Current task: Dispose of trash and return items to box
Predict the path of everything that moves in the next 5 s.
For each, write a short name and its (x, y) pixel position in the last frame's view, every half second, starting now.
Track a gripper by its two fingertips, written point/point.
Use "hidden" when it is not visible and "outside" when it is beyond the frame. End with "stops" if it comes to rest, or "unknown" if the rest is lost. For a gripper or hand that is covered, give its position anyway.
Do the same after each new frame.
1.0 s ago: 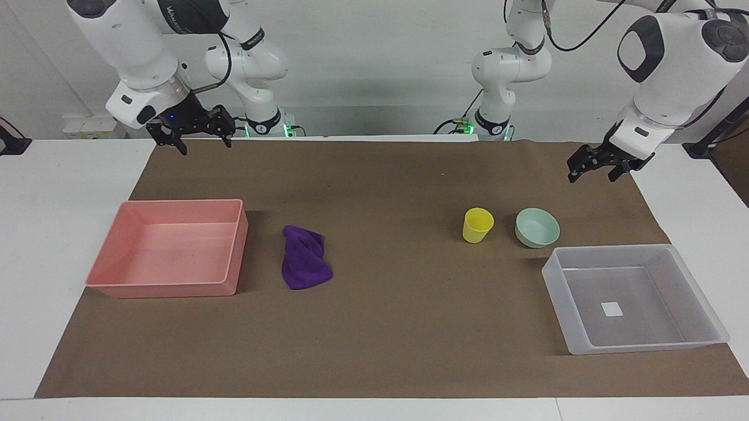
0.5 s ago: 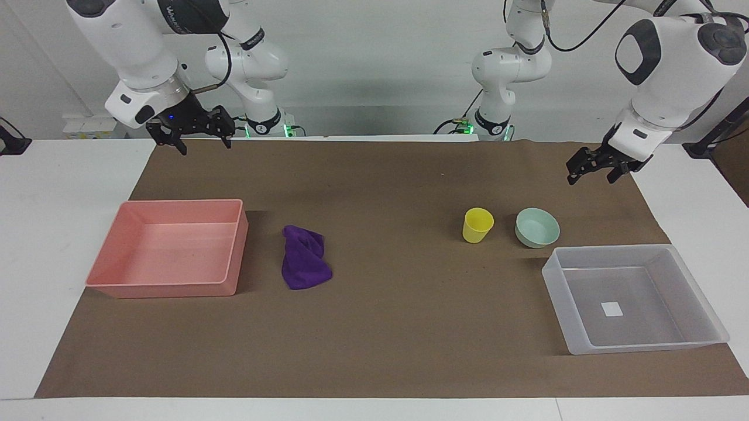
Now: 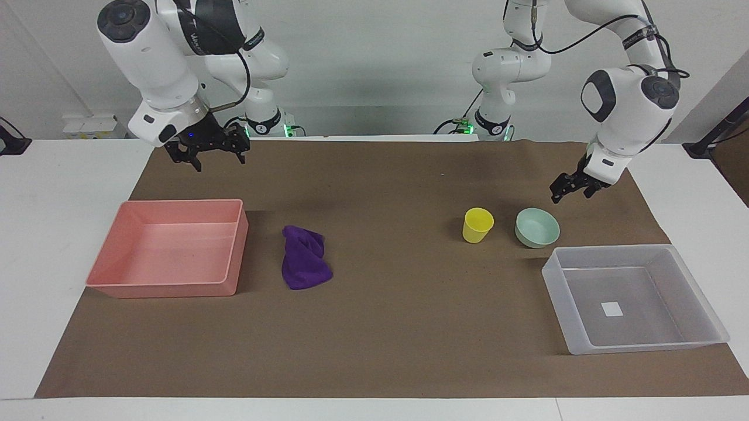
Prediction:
purple cloth: (305, 258) (305, 258) (305, 258) (305, 261) (291, 250) (228, 227) (201, 228) (208, 243) (212, 248) stops
pale green bowl: (537, 227) (537, 227) (536, 226) (546, 209) (588, 237) (607, 287) (614, 308) stops
yellow cup: (477, 225) (477, 225) (477, 225) (477, 225) (477, 225) (477, 225) (477, 225) (477, 225) (477, 225) (479, 220) (520, 237)
robot's left gripper: (557, 200)/(587, 194) (543, 219)/(566, 215) (554, 222)/(554, 222) (566, 204)/(566, 204) (607, 230)/(608, 230) (636, 293)/(637, 293) (627, 297)/(637, 290) (563, 232)/(592, 224) (481, 213)/(510, 209) (489, 220)/(496, 219) (528, 229)/(530, 229)
robot's right gripper: (201, 167)/(241, 160) (239, 208)/(276, 198) (276, 247)/(308, 237) (293, 256)/(304, 252) (284, 234)/(286, 234) (220, 202)/(223, 202) (193, 214)/(195, 214) (201, 231)/(209, 230) (201, 229)/(236, 221) (191, 199)/(230, 190) (183, 172)/(224, 163)

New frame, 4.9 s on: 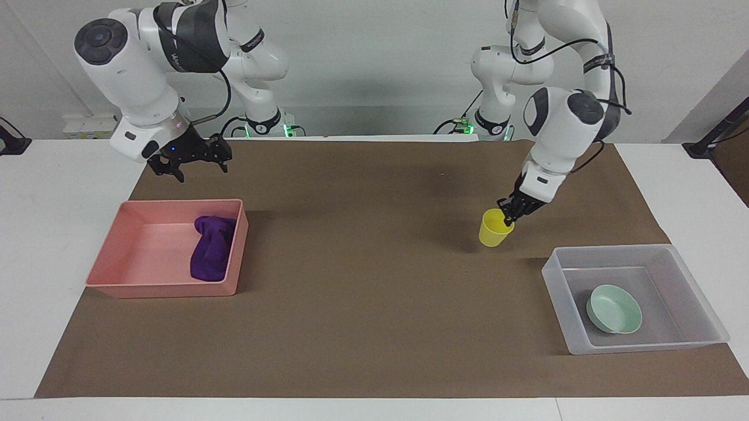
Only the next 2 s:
yellow cup: (495, 228) (611, 268) (612, 285) (613, 295) (613, 296)
robot's left gripper: (509, 225)/(511, 224) (627, 262)/(628, 261) (622, 281)/(623, 280) (623, 287)/(626, 283) (620, 247)/(643, 234)
robot's right gripper: (184, 177)/(224, 169) (182, 156)/(223, 149) (188, 150)/(229, 144) (189, 150)/(231, 146) (197, 153)/(238, 149)

